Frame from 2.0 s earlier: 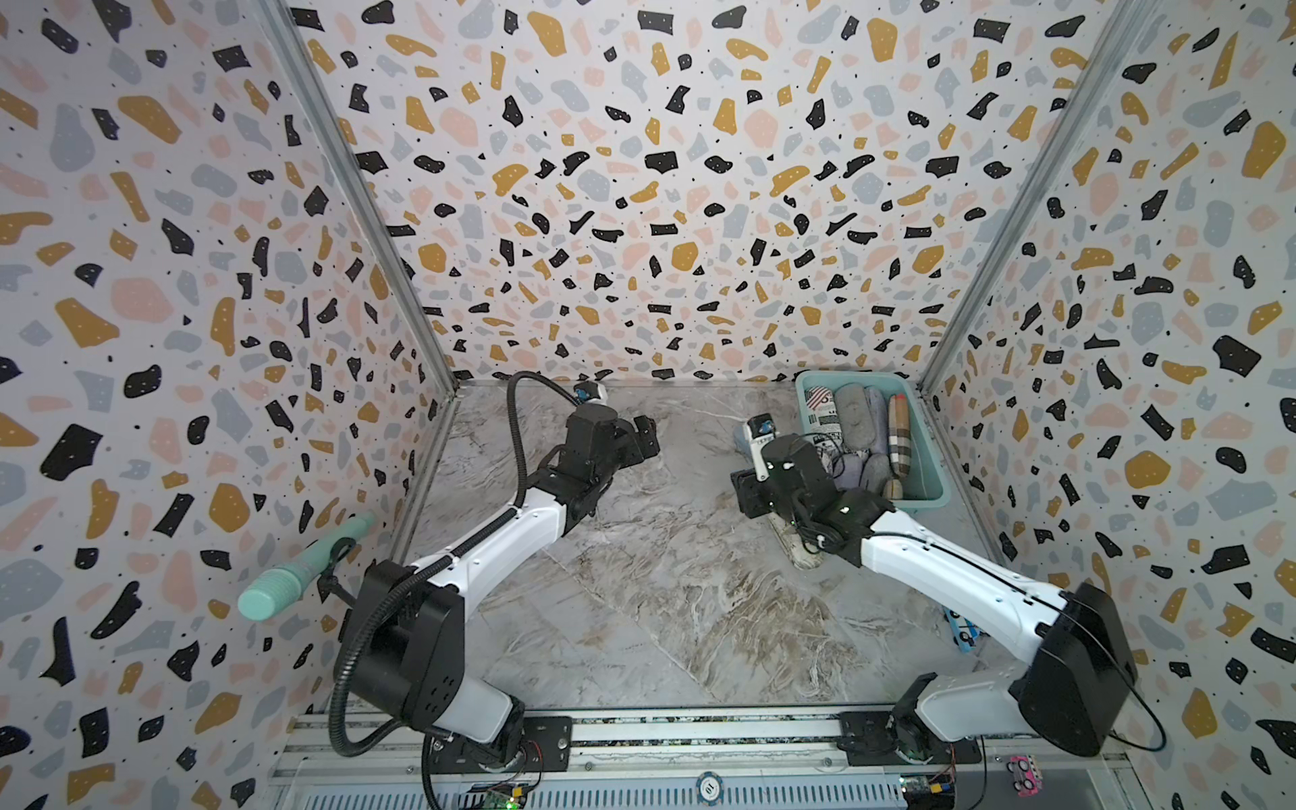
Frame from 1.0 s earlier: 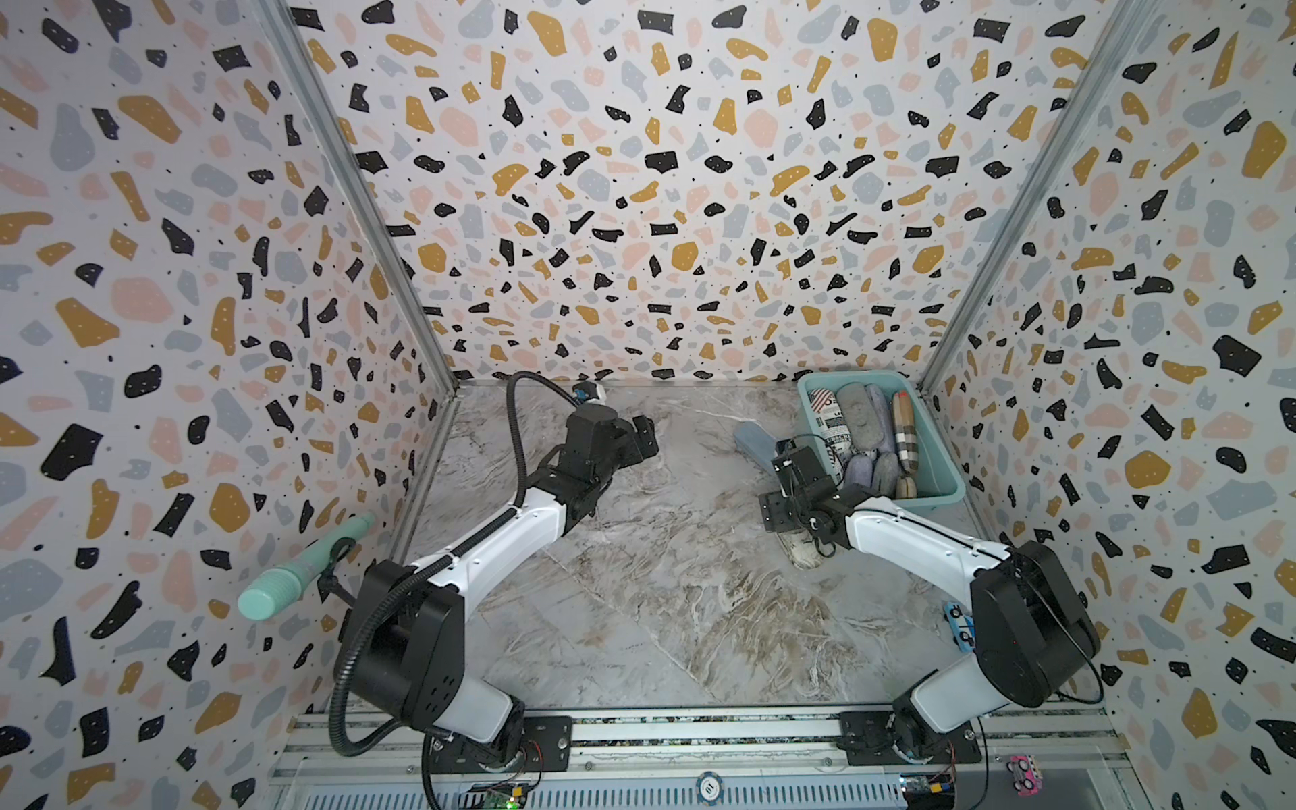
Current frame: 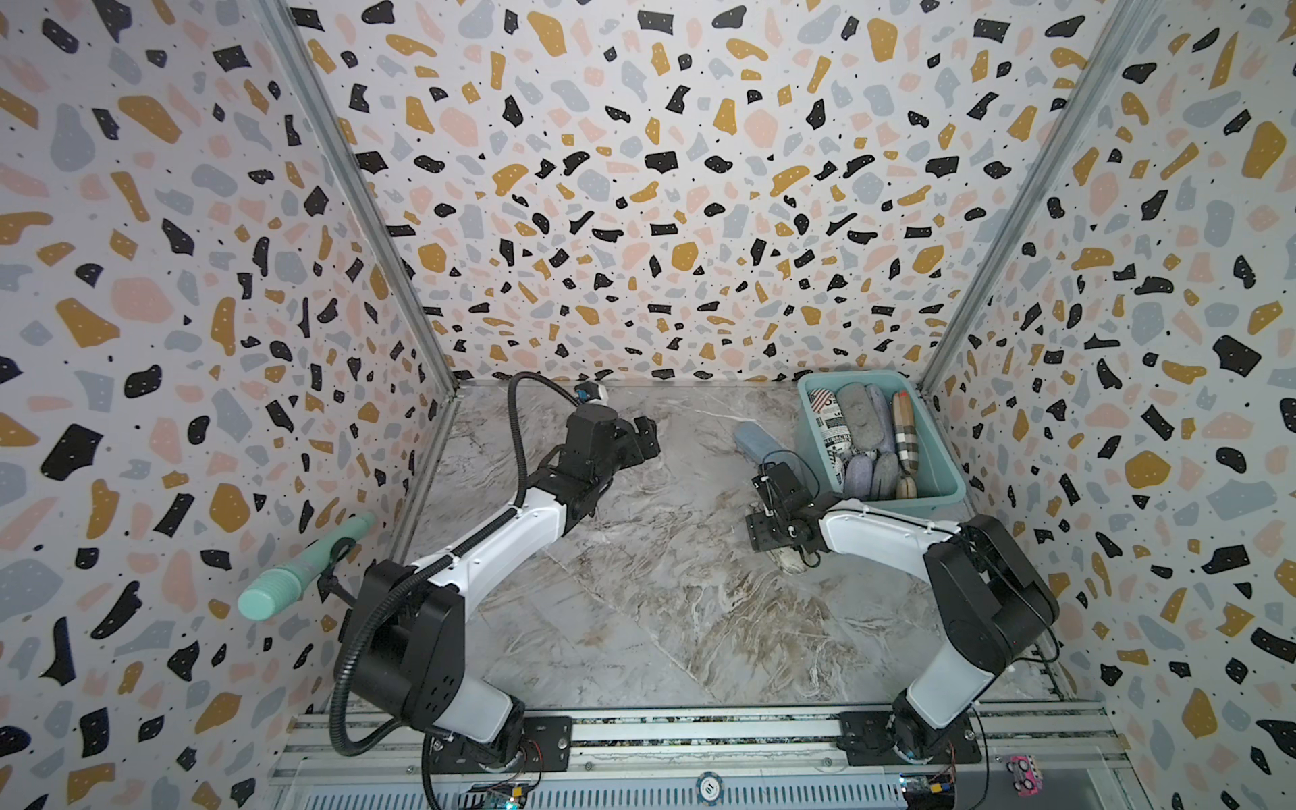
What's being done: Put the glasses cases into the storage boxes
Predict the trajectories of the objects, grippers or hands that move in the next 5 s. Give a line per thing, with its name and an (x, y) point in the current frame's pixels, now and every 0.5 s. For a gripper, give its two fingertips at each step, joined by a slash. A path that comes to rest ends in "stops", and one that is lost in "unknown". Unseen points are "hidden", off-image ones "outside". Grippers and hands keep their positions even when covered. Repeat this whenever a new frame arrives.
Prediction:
cream patterned glasses case: (788, 539) (782, 539) (780, 539) (766, 533) (757, 492) (822, 425) (853, 464) (853, 468) stops
robot's right gripper: (755, 532)/(789, 525) (746, 535)/(787, 526) (753, 535)/(784, 528) (749, 527)/(779, 521) (737, 483)/(767, 477) (806, 413)/(839, 413) (833, 450)/(866, 454) (817, 445)/(860, 448) (830, 432)/(871, 437) (849, 446)/(883, 455) (823, 443)/(864, 450)

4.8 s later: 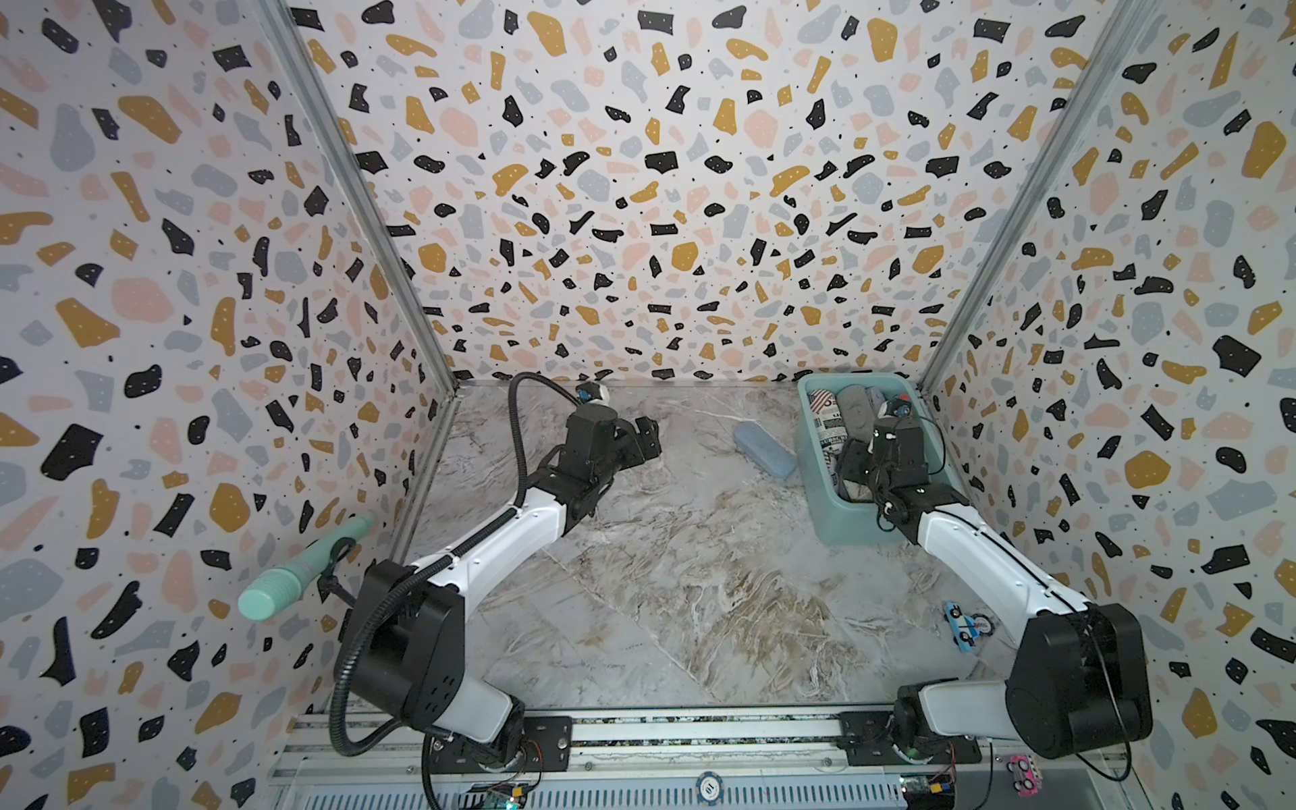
light blue glasses case: (763, 450) (763, 450) (763, 450) (763, 450) (763, 450) (763, 450) (760, 448) (756, 448) (754, 444) (759, 430) (815, 386)
robot's left gripper: (611, 438)/(655, 424) (598, 439)/(645, 423) (580, 440)/(628, 422) (601, 442)/(645, 426) (604, 444)/(647, 428) (605, 446)/(649, 430) (605, 446)/(649, 430) (605, 445)/(648, 430) (605, 445)/(648, 430) (604, 445)/(648, 430) (618, 439)/(658, 424)
robot's right gripper: (847, 446)/(881, 457) (758, 435)/(801, 430) (723, 473)/(757, 463) (736, 464)/(776, 457) (749, 445)/(788, 442) (747, 449)/(782, 447) (739, 452)/(777, 451) (741, 420)/(778, 424) (745, 436)/(772, 440) (731, 421)/(758, 422) (816, 365)/(847, 370)

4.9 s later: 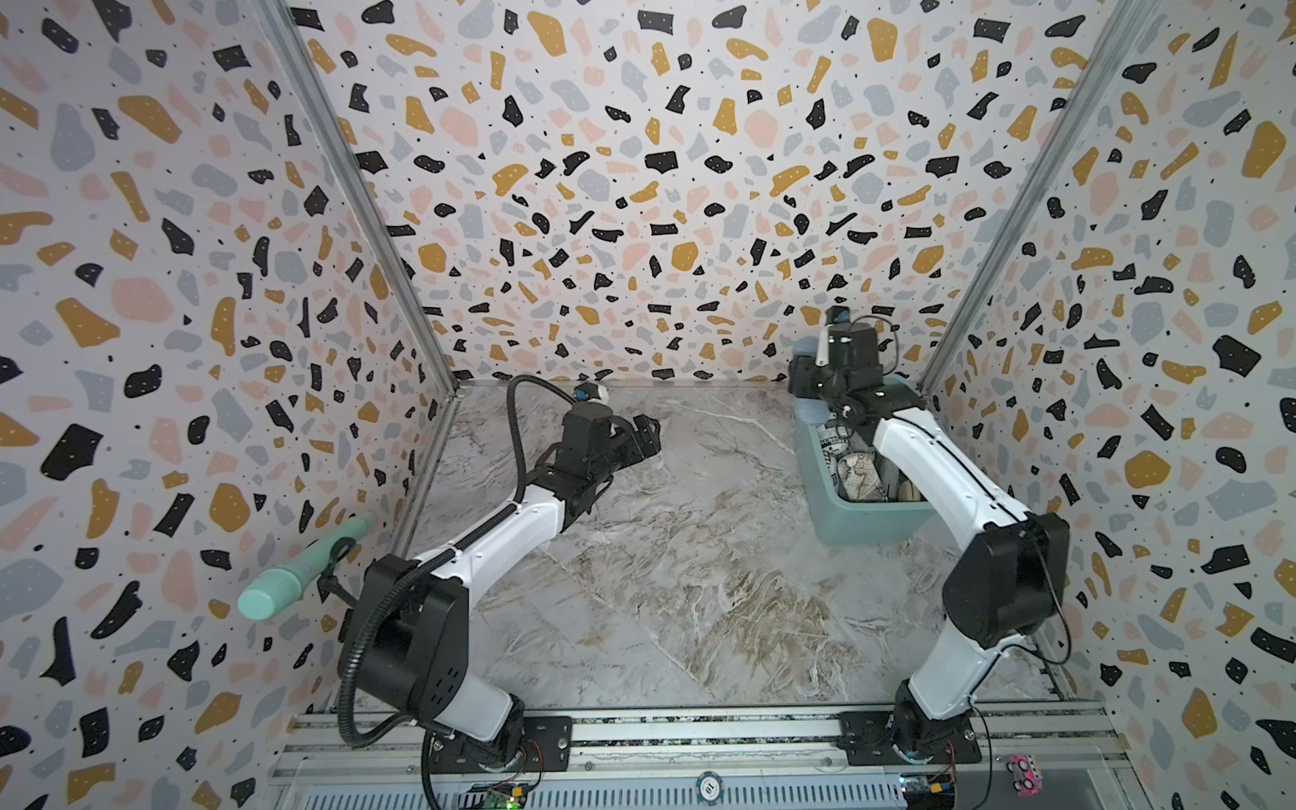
cream patterned glasses case: (857, 476) (857, 476) (857, 476) (857, 476) hidden hidden hidden (733, 522) (729, 523) (701, 526) (672, 529)
light blue glasses case: (810, 381) (850, 422) (891, 464) (899, 454) (901, 454) (880, 467) (791, 484) (770, 498) (766, 498) (739, 509) (713, 520)
teal storage box: (875, 456) (875, 456) (875, 456) (875, 456) (875, 456) (849, 470) (762, 490) (743, 492) (740, 493) (720, 500) (699, 506)
robot's right gripper: (792, 366)/(824, 369) (884, 442)/(917, 457) (874, 426)/(919, 442) (816, 419)/(836, 420) (809, 447)/(824, 447) (794, 463)/(801, 463) (689, 502)/(702, 501) (749, 423)/(773, 424) (796, 467)/(816, 467) (776, 496)/(783, 496) (742, 513)/(769, 517)

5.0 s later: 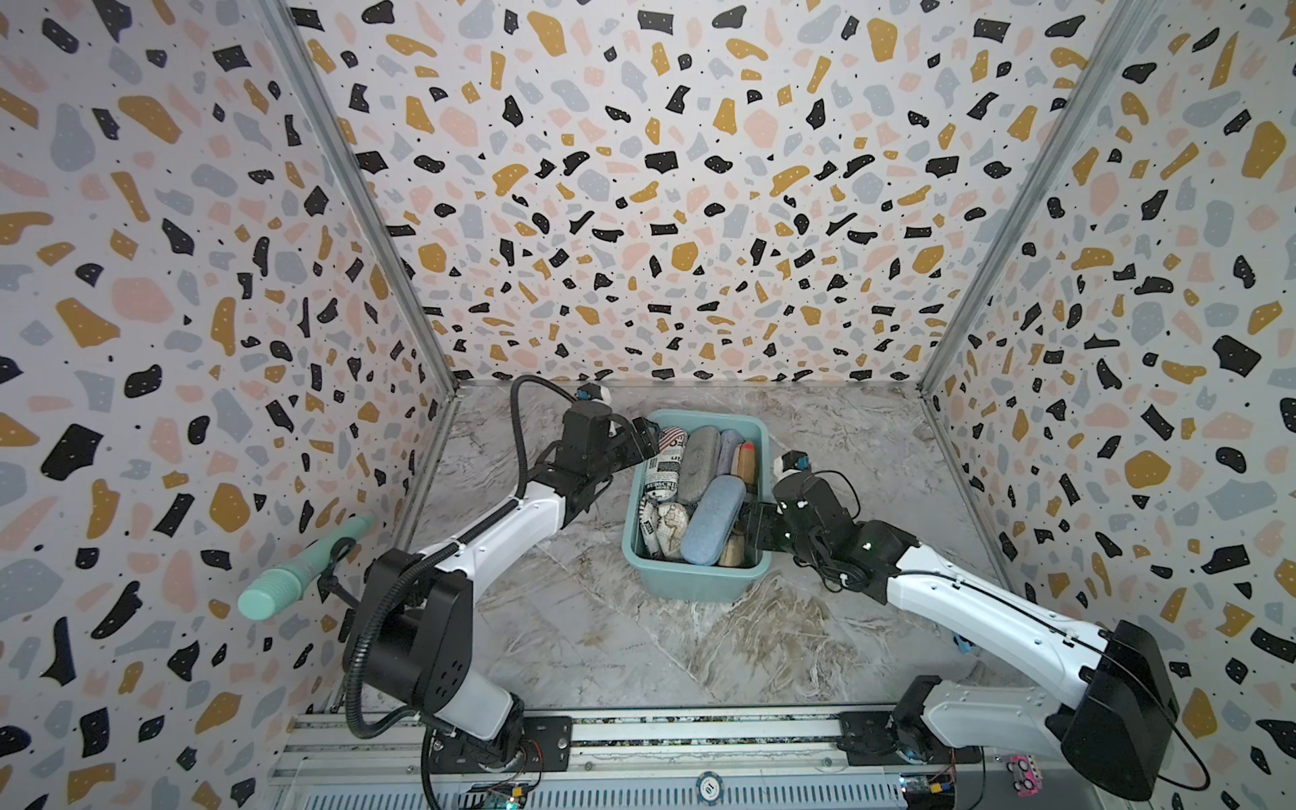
robot's left gripper: (622, 442)/(658, 428) (619, 440)/(656, 426) (581, 409)/(633, 398) (514, 458)/(571, 442) (510, 483)/(565, 480) (489, 515)/(543, 508) (480, 513)/(535, 500) stops
robot's right gripper: (742, 513)/(769, 517) (780, 454)/(822, 458) (778, 452)/(832, 442) (818, 446)/(873, 446) (816, 471)/(866, 470) (819, 473)/(869, 470) (826, 491)/(877, 487) (827, 518)/(876, 511) (833, 495)/(882, 490) stops

